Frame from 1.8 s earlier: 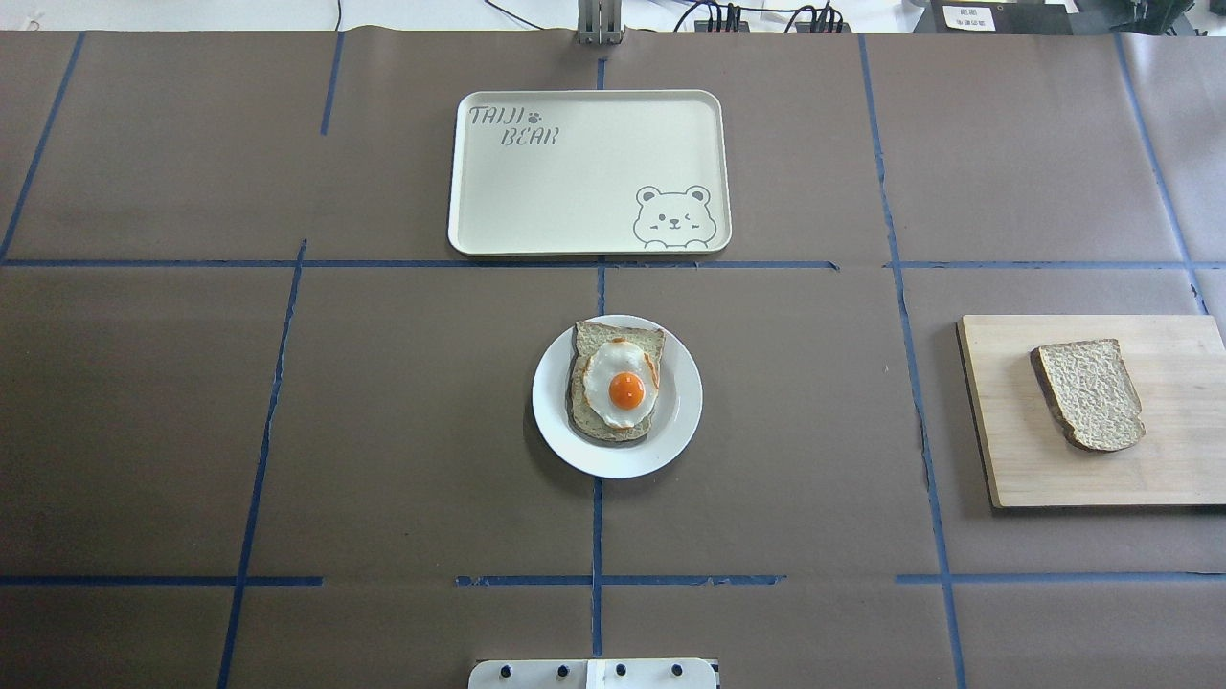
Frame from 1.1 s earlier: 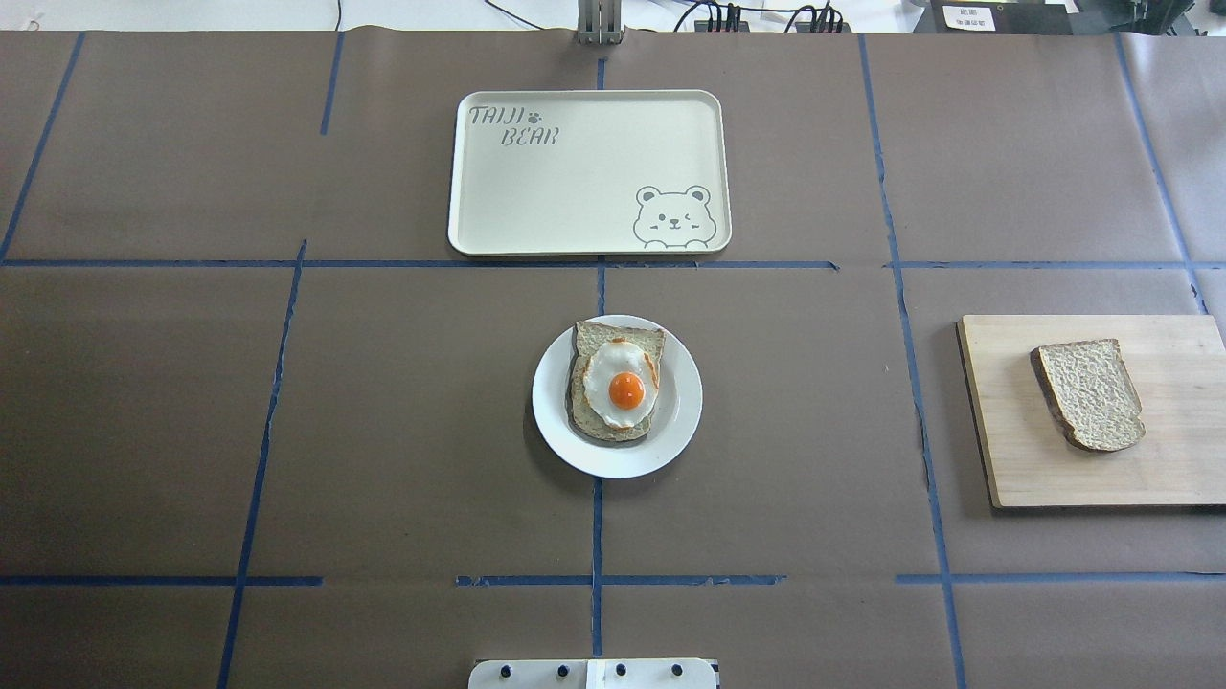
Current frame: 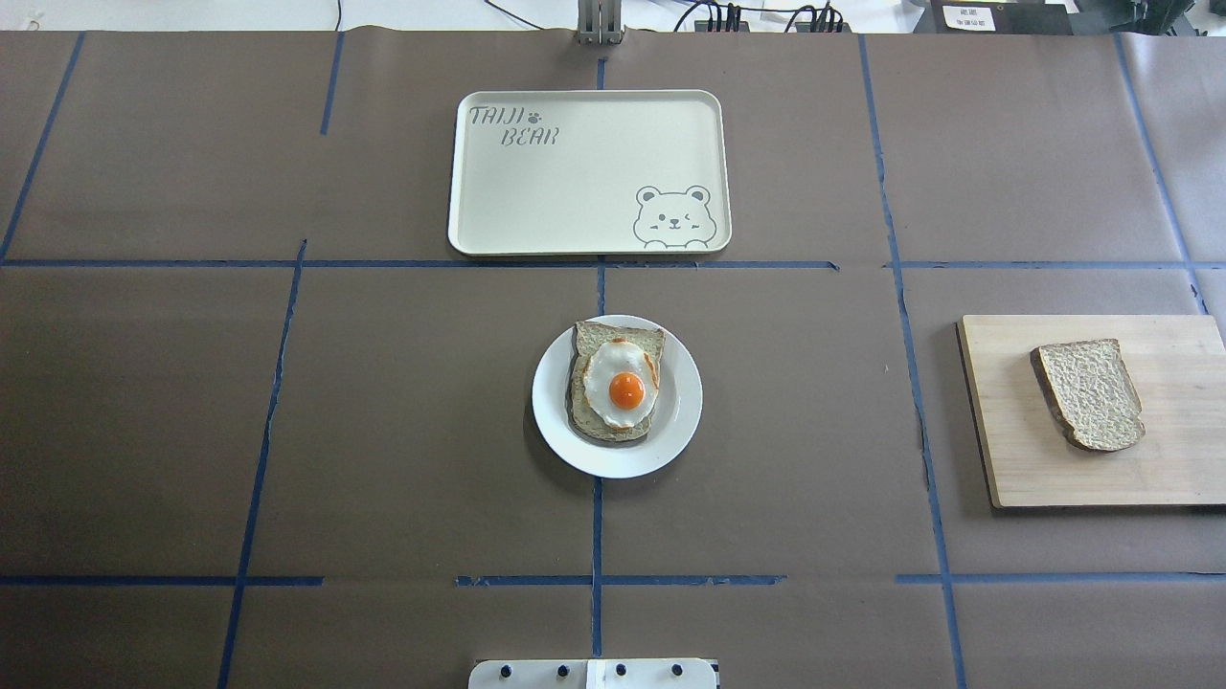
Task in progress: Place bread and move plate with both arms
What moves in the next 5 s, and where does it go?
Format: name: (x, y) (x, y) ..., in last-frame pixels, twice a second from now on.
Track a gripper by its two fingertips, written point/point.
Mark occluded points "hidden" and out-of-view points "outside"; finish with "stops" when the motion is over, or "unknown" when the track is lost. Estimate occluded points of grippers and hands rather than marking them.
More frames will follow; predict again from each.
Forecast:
robot's right gripper: outside outside outside (1147, 326)/(1209, 341) (1098, 355)/(1155, 368) (1102, 367)/(1150, 377) (1106, 374)/(1150, 384) (1111, 377)/(1140, 383) (1120, 377)/(1127, 379) stops

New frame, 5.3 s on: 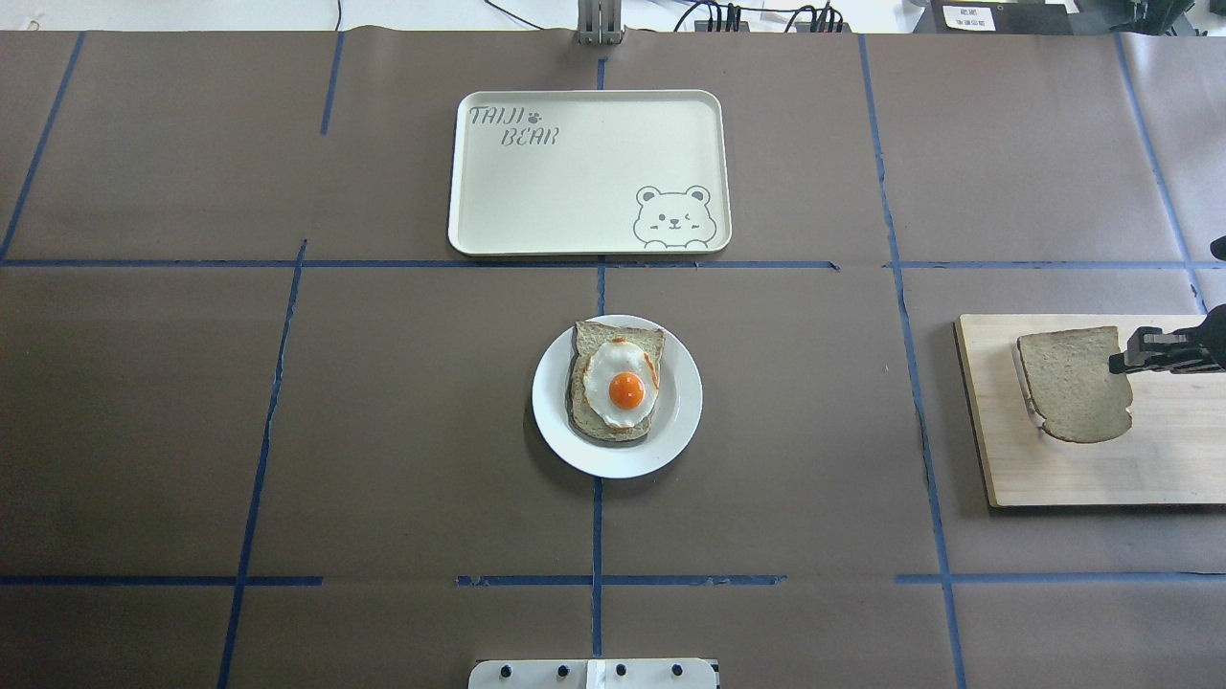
plain bread slice: (1075, 383) (1071, 357) (991, 275) (751, 239) (613, 321) (606, 364) (619, 374) stops
robot's left gripper: outside outside outside outside outside outside outside outside outside (37, 237)/(95, 217) (248, 265)/(299, 230)
robot's right gripper: (1114, 364)/(1117, 365) (1113, 342)/(1116, 343) (1032, 251)/(1034, 252) (797, 223)/(800, 224) (641, 311)/(643, 313) (639, 361)/(642, 362) (664, 370)/(666, 371) (654, 350)/(685, 367) (705, 262)/(764, 294) (816, 243)/(893, 248) (970, 226)/(1054, 210)

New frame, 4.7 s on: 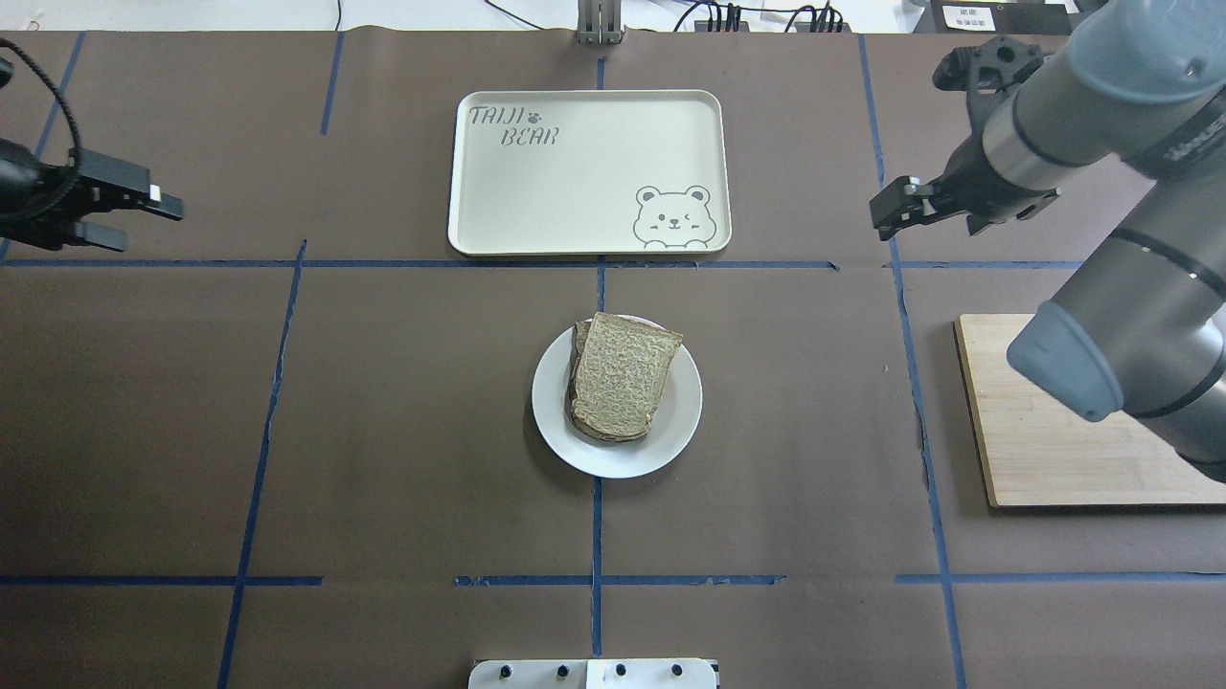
plain bread slice: (625, 375) (625, 375) (625, 375) (625, 375) (625, 375) (625, 375) (625, 375) (626, 373) (632, 368) (644, 329) (656, 289)
white round plate: (617, 396) (617, 396) (617, 396) (617, 396) (617, 396) (617, 396) (617, 396) (619, 395) (624, 392) (633, 359) (641, 323)
bread slice with fried egg: (615, 381) (615, 381) (615, 381) (615, 381) (615, 381) (615, 381) (615, 381) (617, 380) (622, 377) (630, 344) (637, 308)
robot's left gripper: (123, 243)/(178, 215) (333, 302)/(380, 263) (438, 371)/(475, 333) (501, 404)/(531, 377) (520, 418)/(546, 396) (530, 428)/(554, 409) (543, 426)/(564, 409) (549, 426)/(568, 412) (562, 417)/(568, 413) (581, 400)/(583, 398) (587, 349)/(589, 347)
robot's right gripper: (878, 235)/(959, 230) (1031, 232)/(1115, 211) (1064, 225)/(1145, 208) (1077, 238)/(1155, 220) (1086, 247)/(1164, 230) (1088, 247)/(1166, 230) (1089, 247)/(1168, 231) (1093, 244)/(1172, 228) (1095, 243)/(1174, 228) (1109, 241)/(1189, 227) (1115, 240)/(1195, 226)

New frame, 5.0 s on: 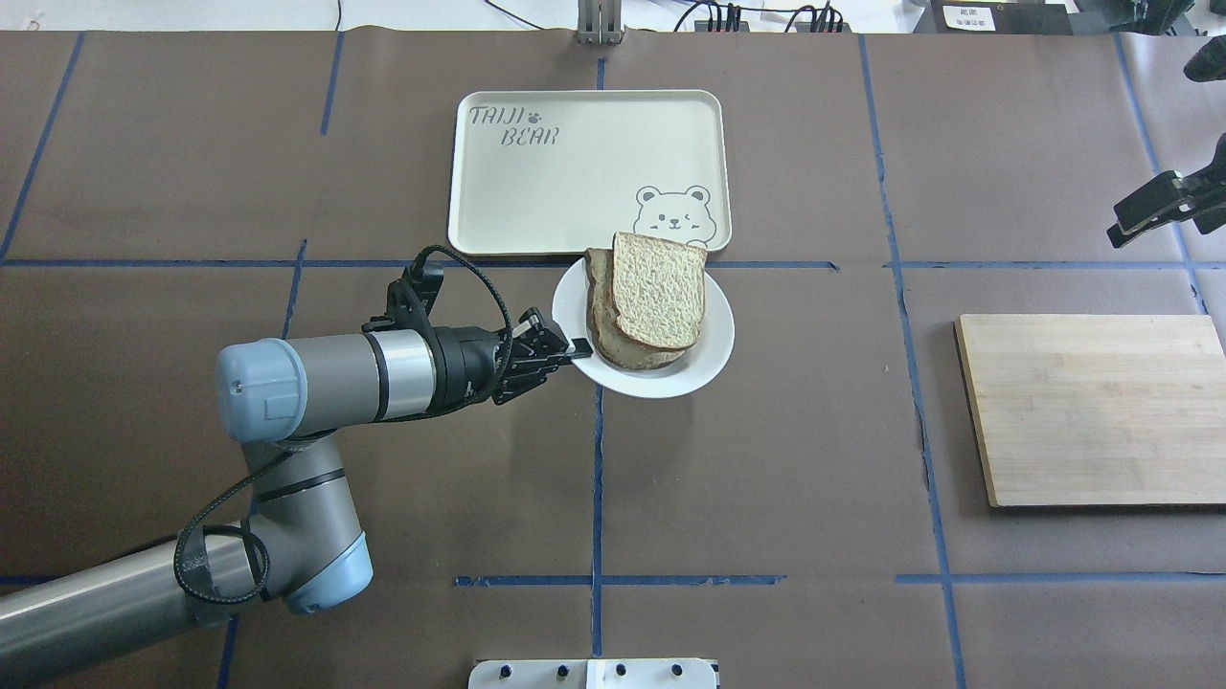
plain bread slice: (657, 291) (625, 205) (597, 139) (582, 122) stops
white round plate: (642, 325) (619, 237) (596, 169) (580, 151) stops
bread slice with fried egg: (638, 310) (610, 226) (585, 162) (569, 145) stops
robot's left gripper: (587, 351)/(589, 348) (588, 274)/(589, 271) (568, 203)/(568, 200) (558, 193)/(559, 190) (535, 209)/(551, 159) (451, 212)/(491, 159) (285, 203)/(362, 179) (15, 187)/(108, 194) outside outside outside
robot's right gripper: (1115, 240)/(1195, 226) (1120, 238)/(1201, 224) (1122, 239)/(1202, 226) (1122, 240)/(1202, 227) (1122, 240)/(1202, 227) (1125, 240)/(1205, 228) (1164, 232)/outside outside outside outside outside

